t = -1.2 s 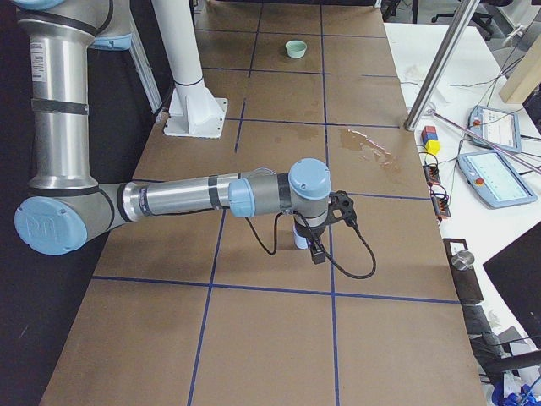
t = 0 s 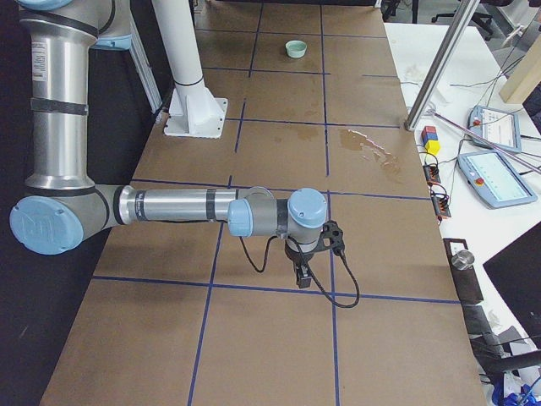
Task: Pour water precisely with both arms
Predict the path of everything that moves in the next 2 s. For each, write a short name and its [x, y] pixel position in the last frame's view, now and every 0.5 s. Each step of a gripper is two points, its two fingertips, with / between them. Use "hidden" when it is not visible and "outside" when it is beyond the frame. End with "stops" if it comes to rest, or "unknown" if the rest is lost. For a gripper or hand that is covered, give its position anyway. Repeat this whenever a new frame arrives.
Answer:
robot's right gripper: [293, 254]/[301, 282] [294, 248]/[303, 275] [293, 245]/[302, 272] stops

